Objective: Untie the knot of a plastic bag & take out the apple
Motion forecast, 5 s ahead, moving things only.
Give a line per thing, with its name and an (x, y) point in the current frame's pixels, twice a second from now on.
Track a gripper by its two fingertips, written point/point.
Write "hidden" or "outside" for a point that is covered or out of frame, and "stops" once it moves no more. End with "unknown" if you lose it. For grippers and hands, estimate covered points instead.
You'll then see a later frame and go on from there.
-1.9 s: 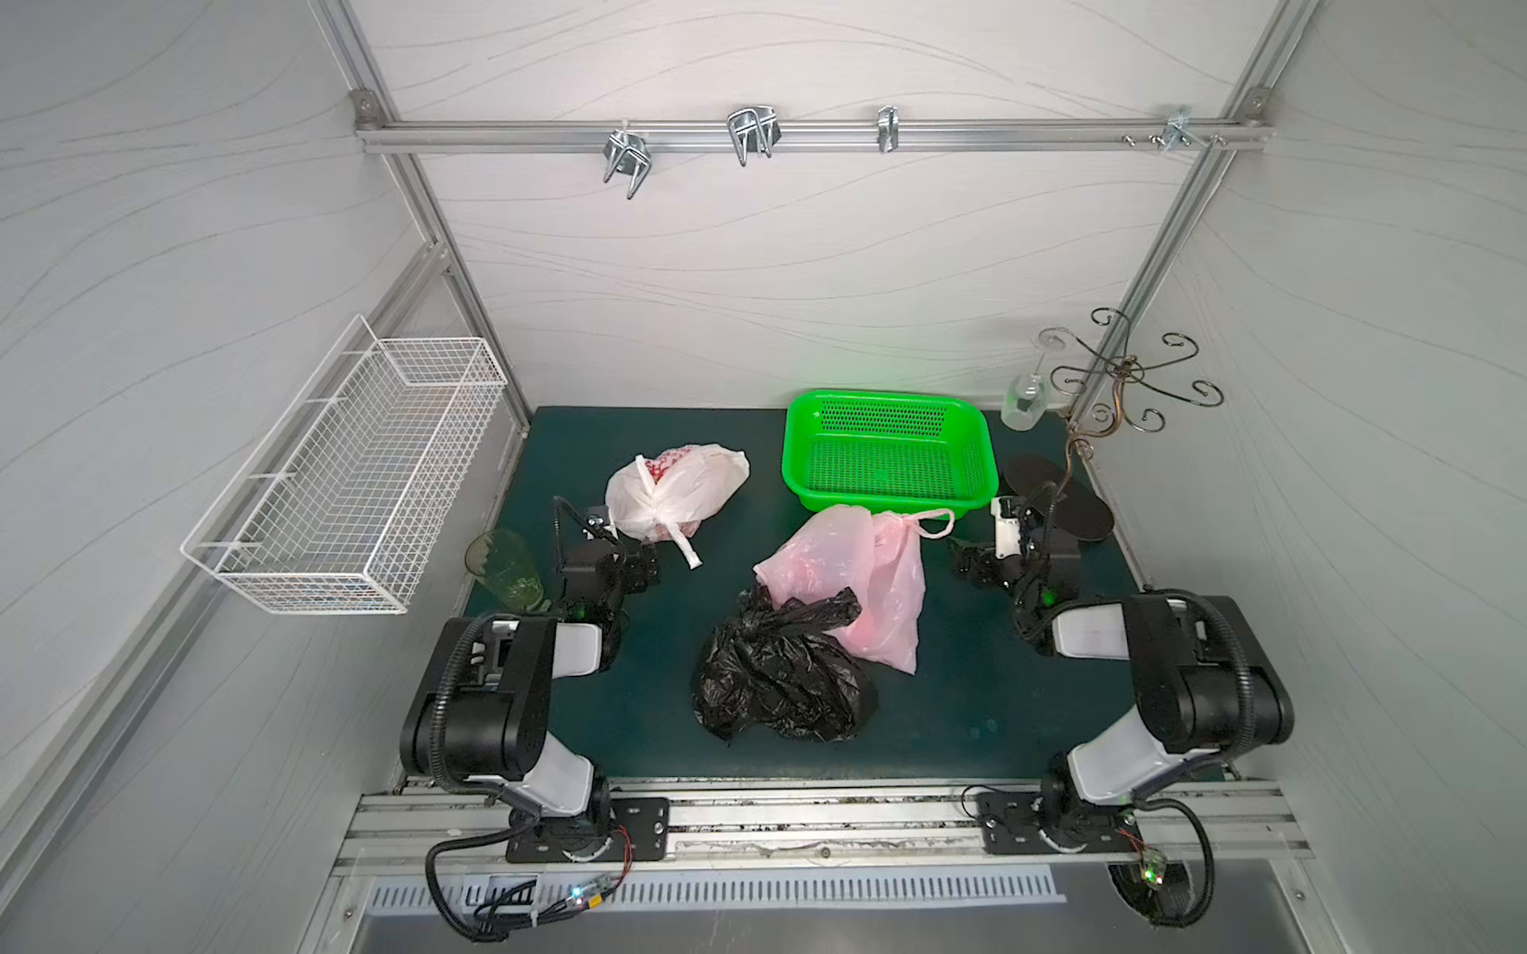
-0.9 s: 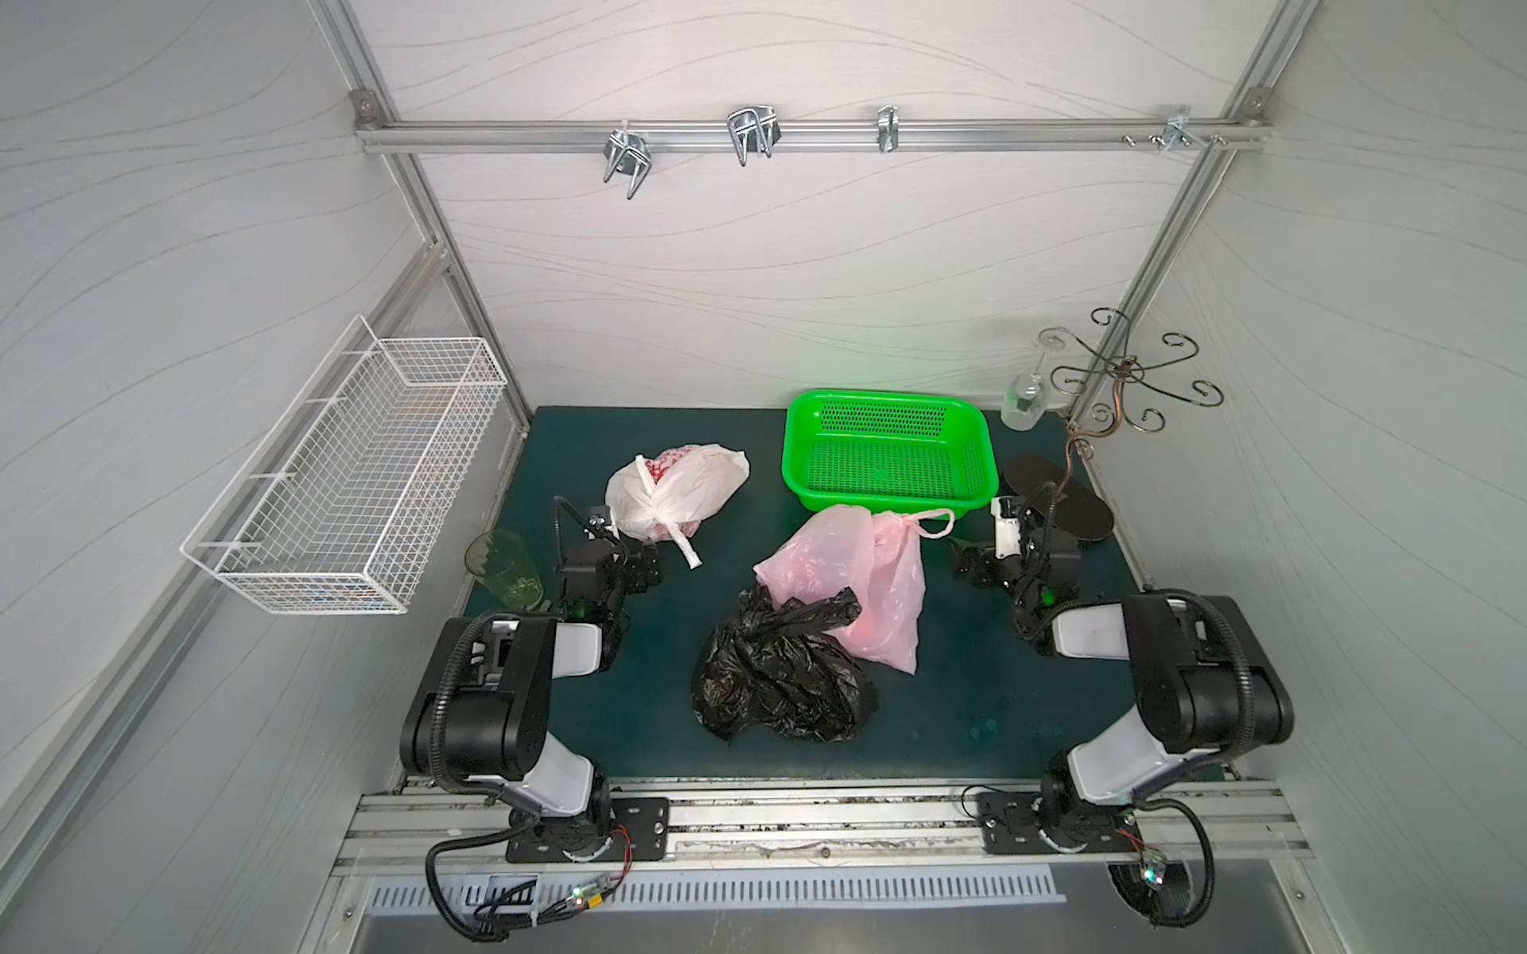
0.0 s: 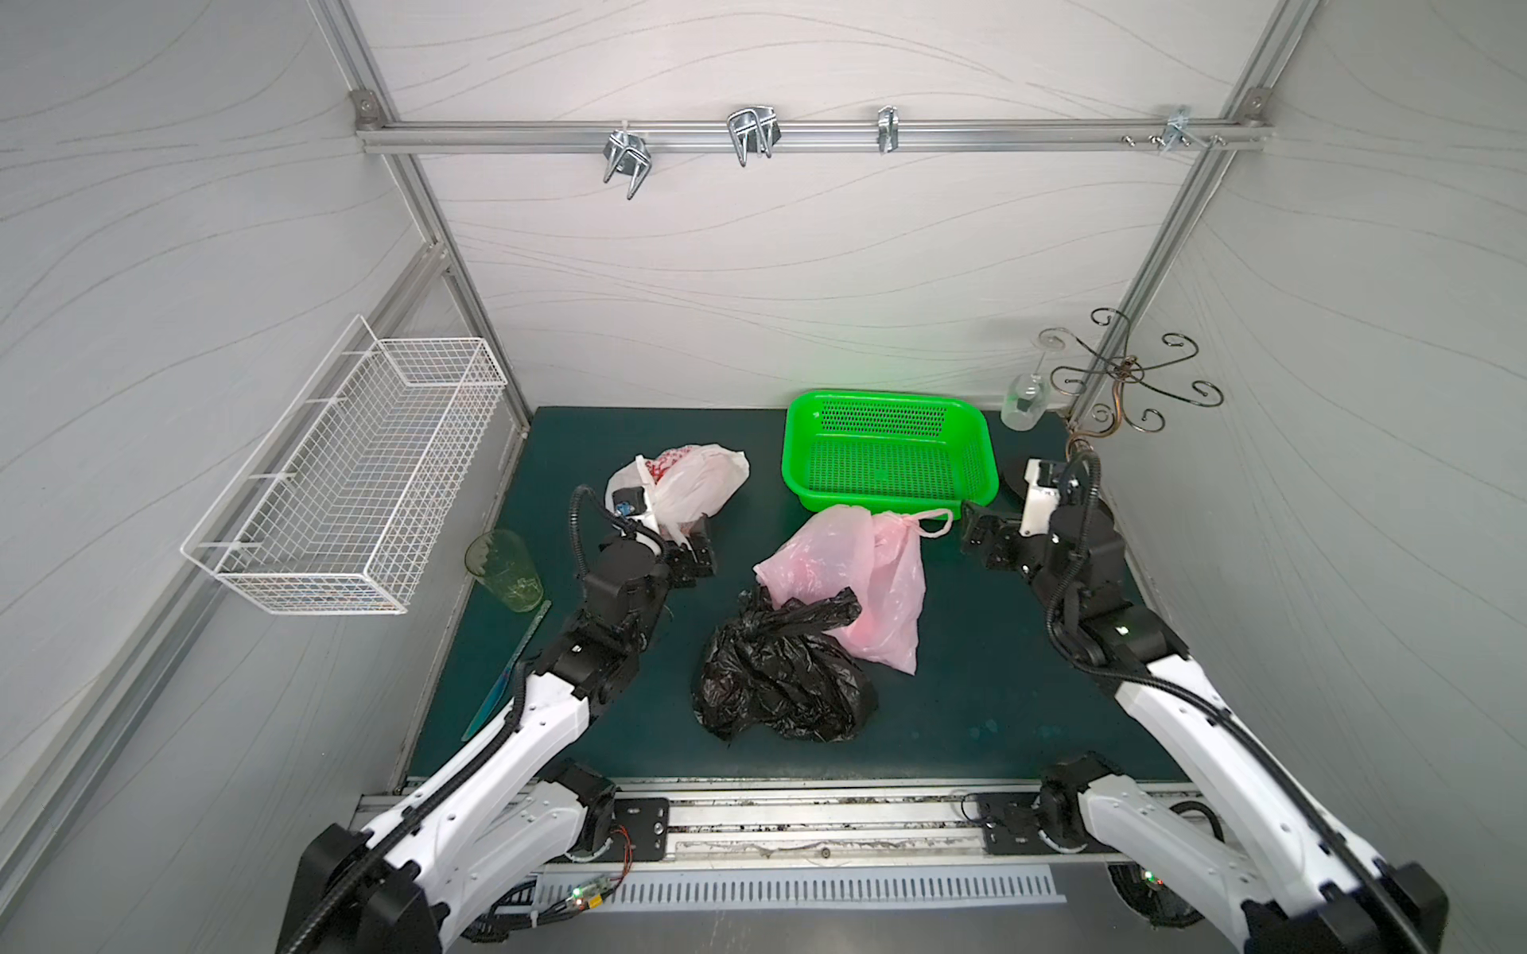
robot's left gripper: (644, 519)/(705, 516) (689, 569)/(743, 578) (706, 609)/(751, 614) (732, 629)/(750, 629) (708, 638)/(738, 635) (694, 616)/(732, 610) (708, 605)/(731, 592) (701, 623)/(721, 611) (701, 620)/(723, 607) (756, 620)/(771, 618) (771, 647)/(794, 661)
robot's right gripper: (970, 502)/(1032, 507) (925, 616)/(969, 611) (856, 698)/(891, 662) (807, 663)/(827, 644) (789, 648)/(796, 641) (835, 619)/(848, 611) (806, 640)/(816, 630) (766, 628)/(774, 620) (790, 627)/(790, 627) (854, 626)/(854, 626) (853, 634)/(853, 634)

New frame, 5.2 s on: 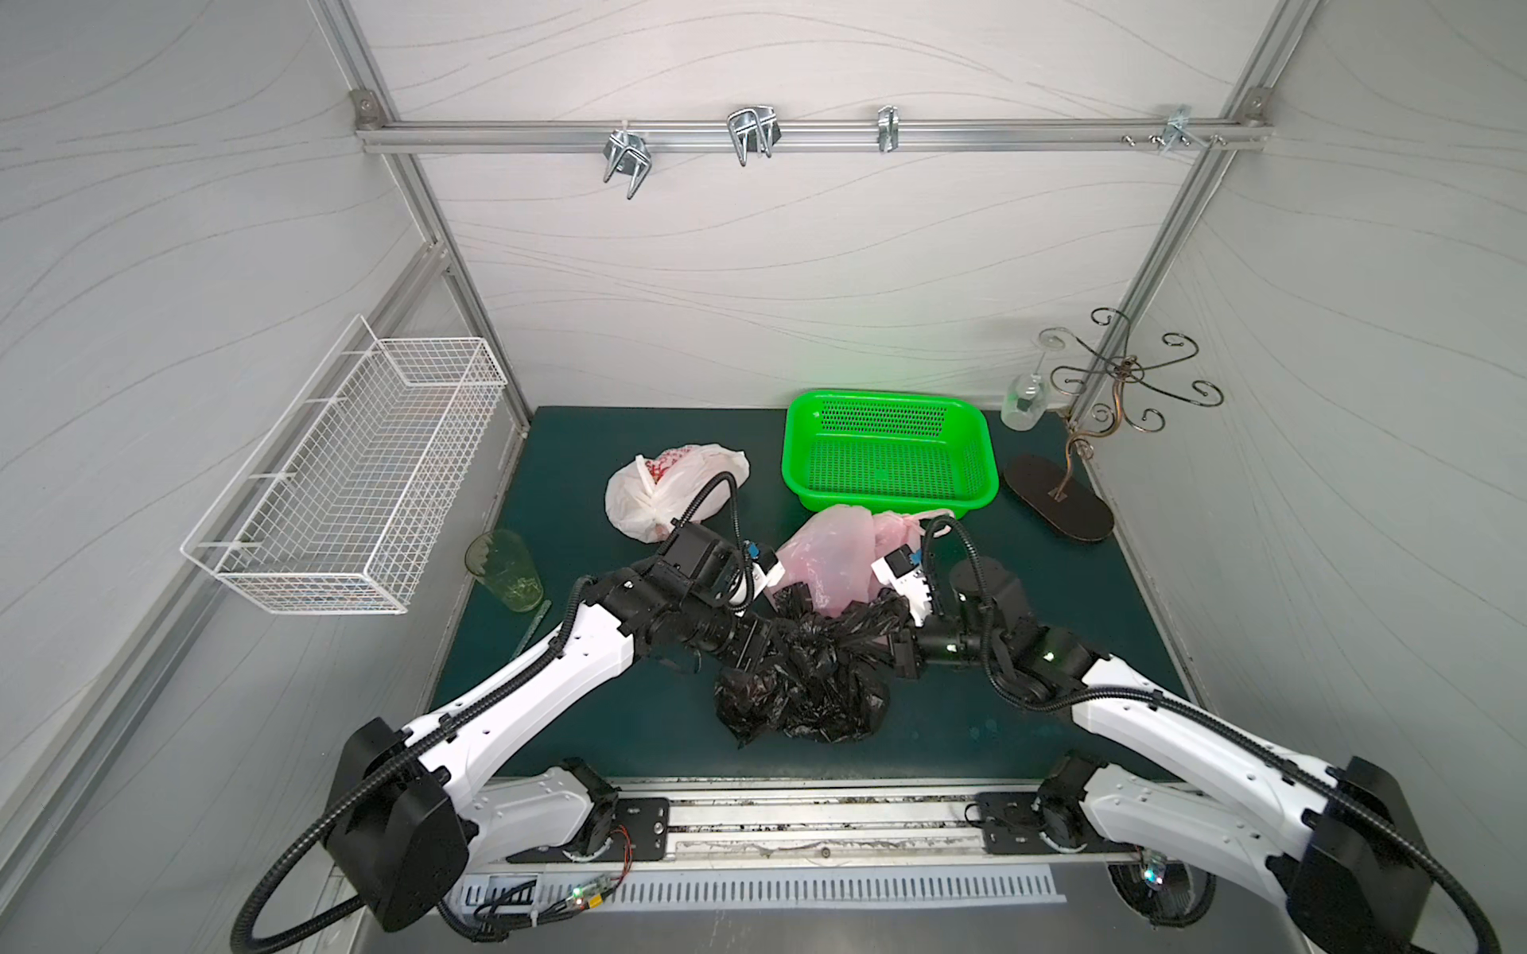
robot's left gripper: (768, 643)/(789, 656) (772, 645)/(772, 645) (759, 655)/(759, 655) (789, 696)/(789, 696) (821, 699)/(821, 699) (834, 706)/(834, 706) (821, 718)/(821, 718) (797, 722)/(797, 722) (766, 692)/(771, 694) (807, 631)/(852, 659) (826, 634)/(856, 675)
robot's right gripper: (850, 638)/(852, 636) (855, 646)/(856, 646) (917, 621)/(930, 616) (855, 633)/(865, 620) (841, 675)/(857, 668) (842, 671)/(856, 665) (867, 636)/(868, 636) (907, 604)/(907, 604) (941, 588)/(941, 588) (934, 620)/(935, 620) (930, 632)/(931, 632)

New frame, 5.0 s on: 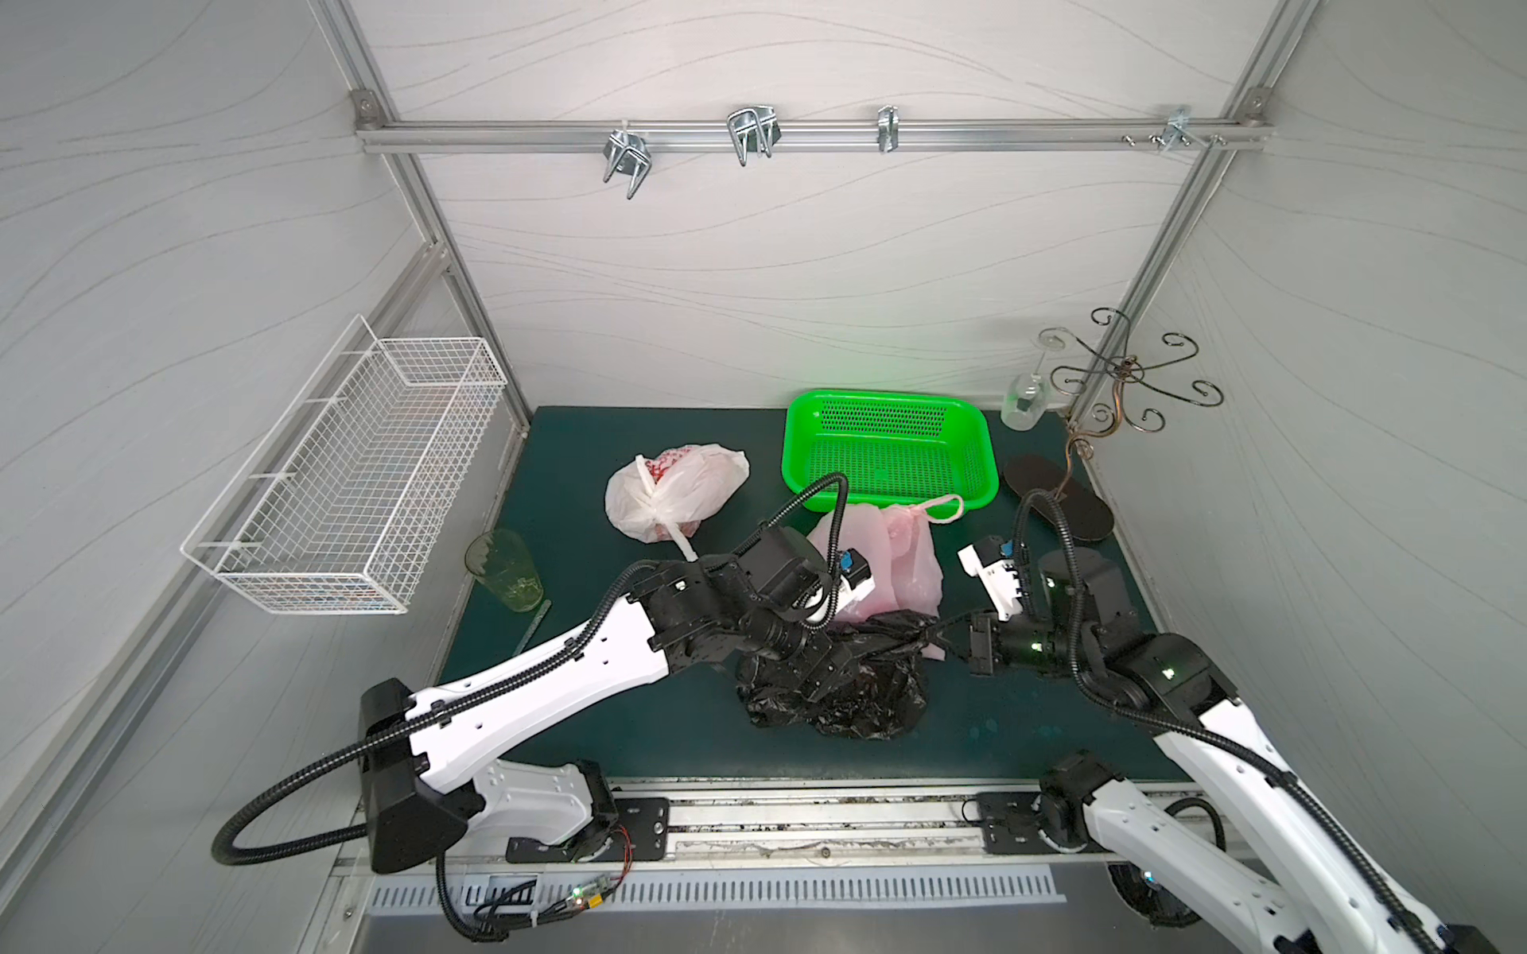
black plastic bag: (833, 680) (833, 680) (831, 673) (828, 665) (825, 653) (821, 649) (821, 650) (823, 654) (823, 649) (824, 632) (826, 628)
robot's left gripper: (826, 634)/(856, 675) (843, 638)/(858, 661) (802, 632)/(802, 632) (727, 629)/(732, 633) (751, 560)/(795, 589) (772, 543)/(819, 540) (759, 553)/(805, 544) (784, 548)/(828, 550) (778, 559)/(778, 559) (813, 470)/(813, 470) (826, 478)/(826, 478)
robot's right gripper: (930, 632)/(931, 632) (927, 634)/(928, 634) (936, 626)/(937, 626) (939, 627)/(951, 625) (947, 607)/(963, 598) (931, 626)/(946, 618) (932, 634)/(946, 625) (939, 639)/(953, 628) (939, 645)/(953, 634) (931, 612)/(944, 602) (919, 601)/(932, 592)

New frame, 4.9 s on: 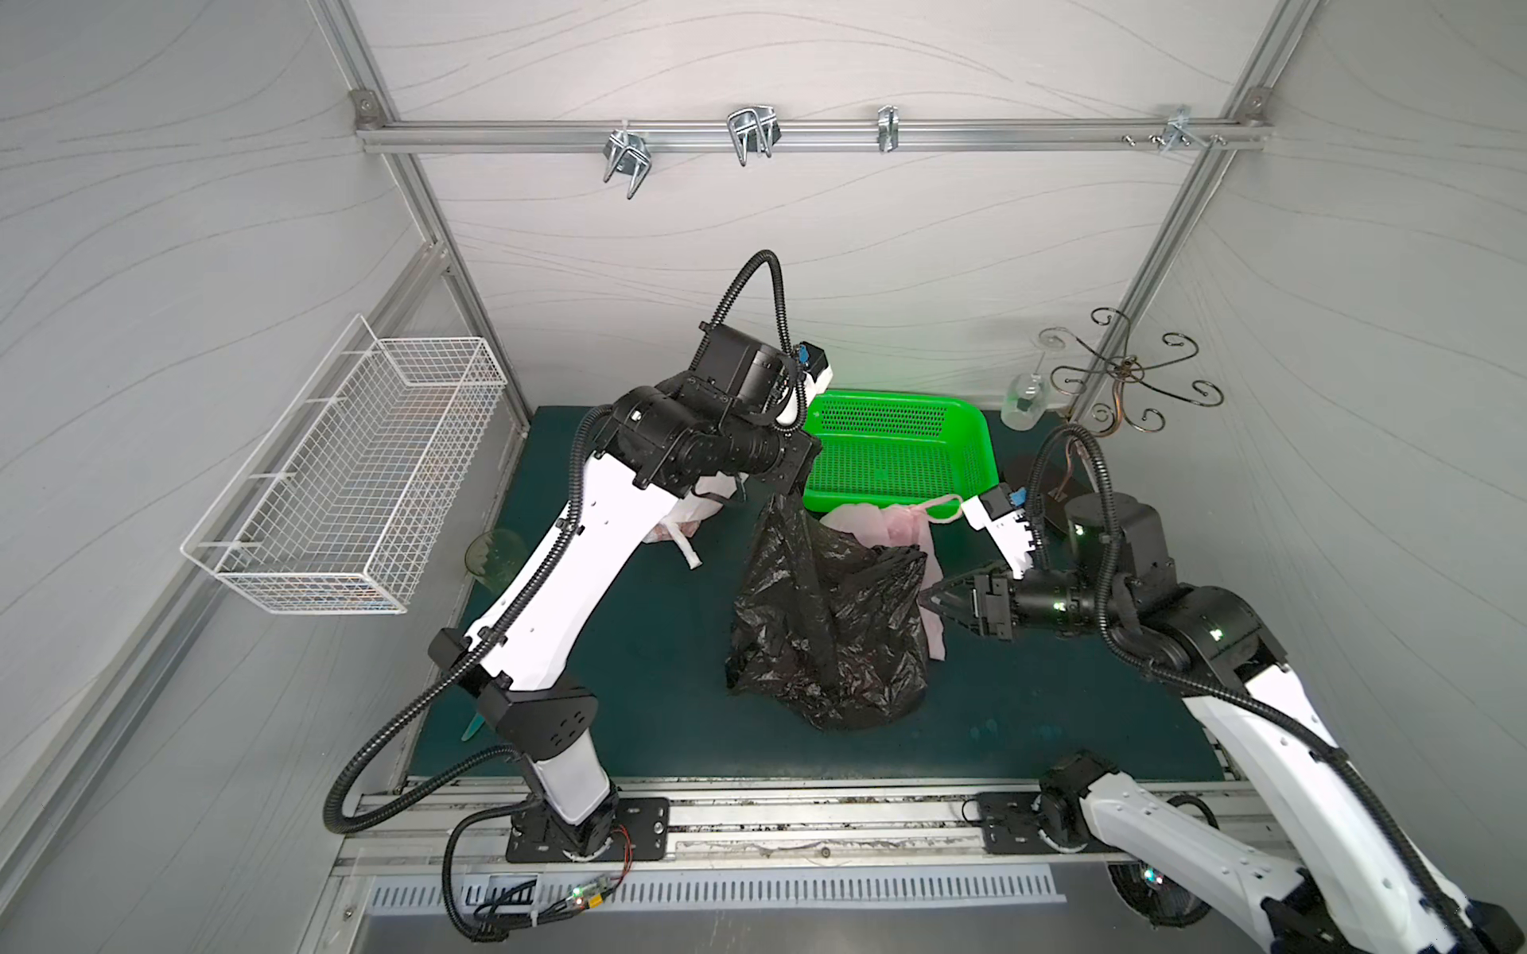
black plastic bag: (825, 620) (828, 649) (827, 658) (829, 670) (830, 679) (825, 686) (818, 697) (814, 711) (809, 716) (803, 706) (801, 698)
robot's left gripper: (810, 455)/(810, 455) (802, 570)/(802, 570) (781, 641)/(781, 641) (761, 689)/(761, 689) (751, 695)/(751, 695) (731, 721)/(731, 721) (720, 755)/(720, 755) (717, 776)/(717, 776) stops
robot's right gripper: (922, 598)/(935, 590) (902, 615)/(908, 608) (894, 642)/(903, 625) (829, 661)/(839, 649) (853, 720)/(867, 709) (887, 673)/(903, 664) (794, 704)/(810, 691) (796, 717)/(837, 674) (819, 711)/(860, 669) (786, 687)/(822, 657) (779, 676)/(816, 647)

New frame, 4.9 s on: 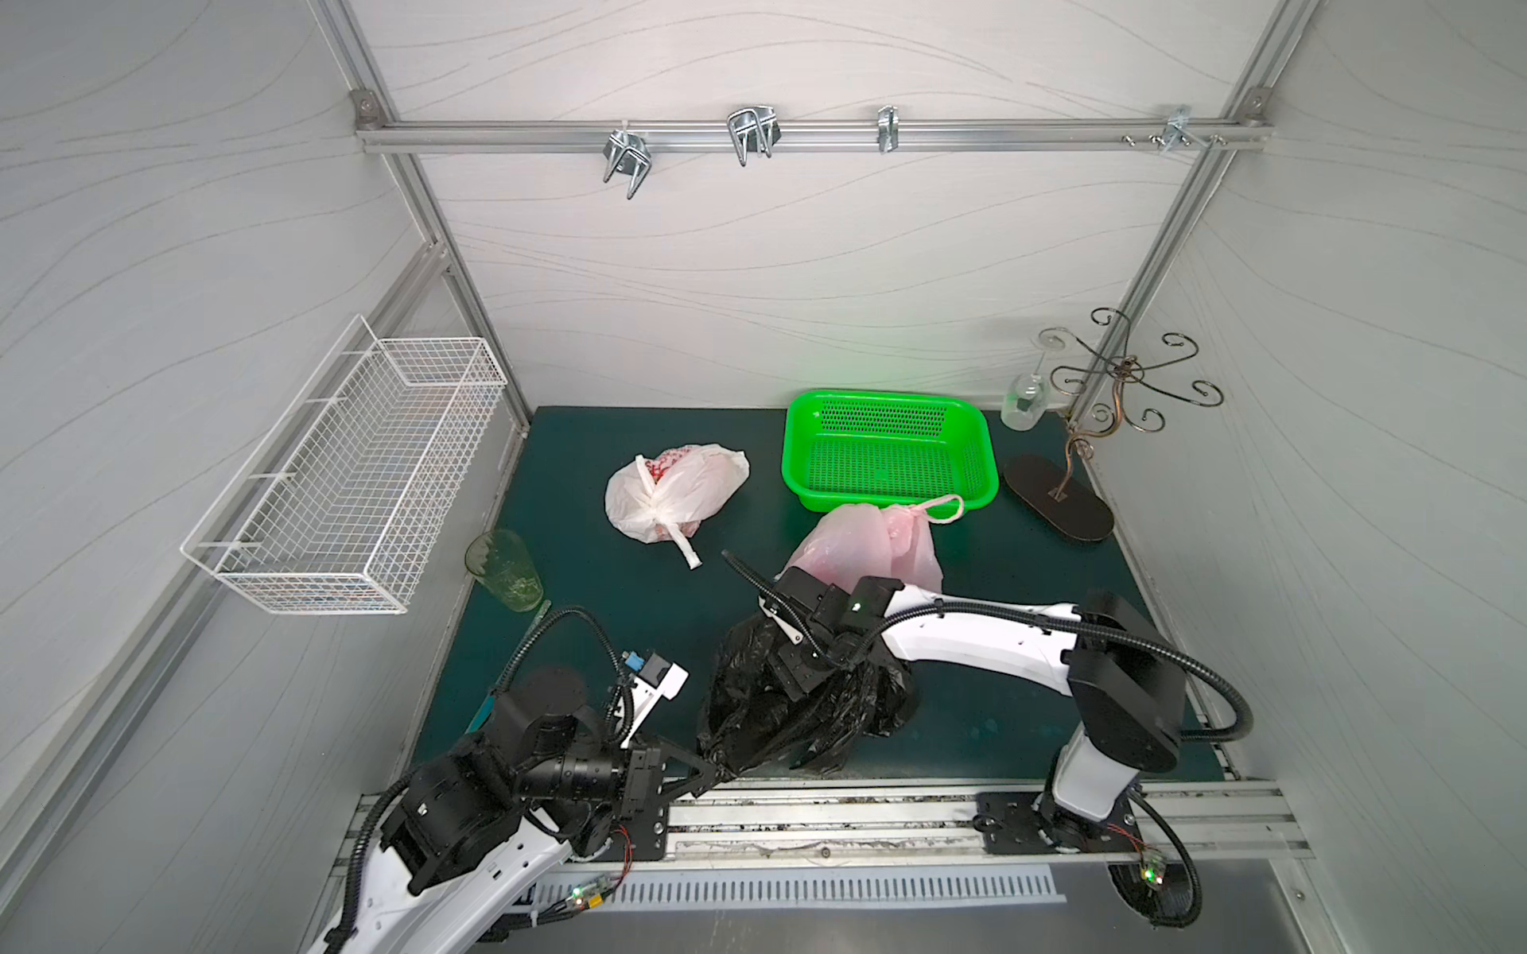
black plastic bag: (802, 699) (794, 696) (794, 692) (812, 684) (827, 677) (835, 677) (820, 689) (805, 701) stops
red apple: hidden hidden (773, 646) (825, 650) (868, 652) (878, 642) (856, 667) (834, 693) hidden hidden (799, 677)
robot's left gripper: (715, 774)/(715, 774) (711, 781)/(711, 781) (710, 782)/(710, 782) (712, 771)/(712, 771) (711, 758)/(711, 758) (701, 763)/(701, 763) (701, 763)/(701, 763) (704, 744)/(704, 744) (703, 721)/(703, 721) stops
robot's right gripper: (781, 677)/(817, 648) (763, 671)/(792, 647) (778, 647)/(804, 628) (834, 643)/(860, 626) (872, 626)/(900, 609) (876, 632)/(904, 618) (869, 633)/(894, 621) (837, 667)/(862, 649) (809, 682)/(833, 661) (800, 680)/(837, 651) (802, 673)/(824, 658)

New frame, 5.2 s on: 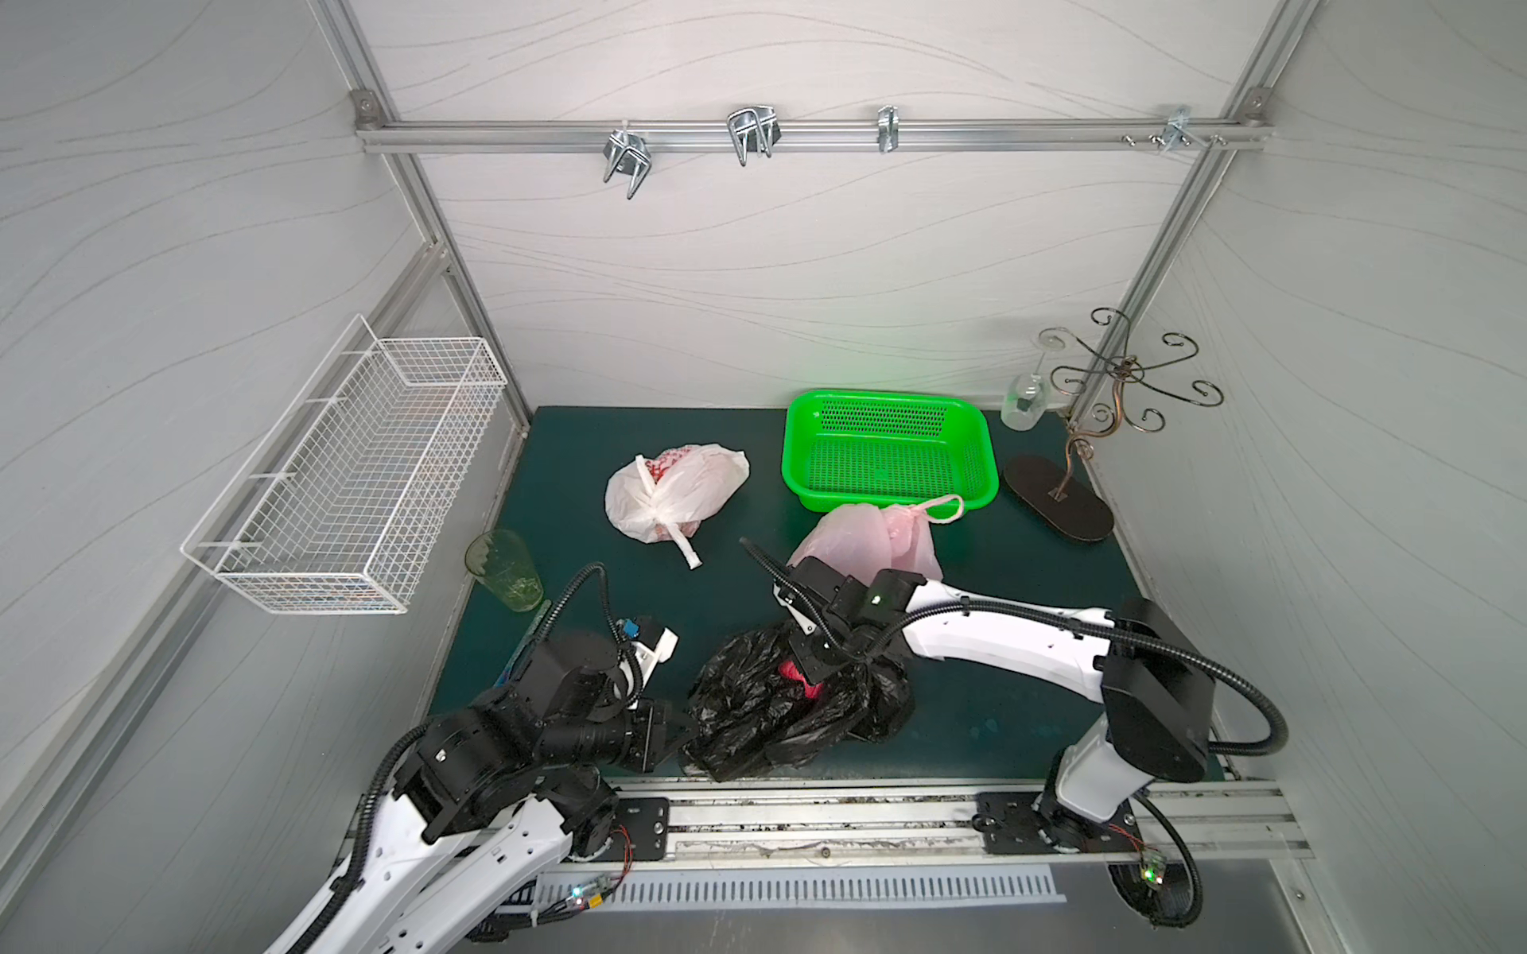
black plastic bag: (794, 701) (794, 704) (793, 706) (793, 706) (797, 697) (803, 688) (811, 680) (806, 680) (802, 688) (805, 681) (811, 665)
red apple: (799, 677) hidden hidden hidden hidden hidden (823, 651) hidden hidden hidden hidden
robot's right gripper: (803, 661)/(809, 657) (814, 642)/(834, 630) (863, 738)/(894, 705) (796, 704)/(813, 686) (787, 695)/(819, 670) (811, 654)/(848, 635) (828, 642)/(863, 628) (804, 658)/(840, 636) (786, 679)/(824, 647) (798, 658)/(824, 638) (828, 645)/(855, 629)

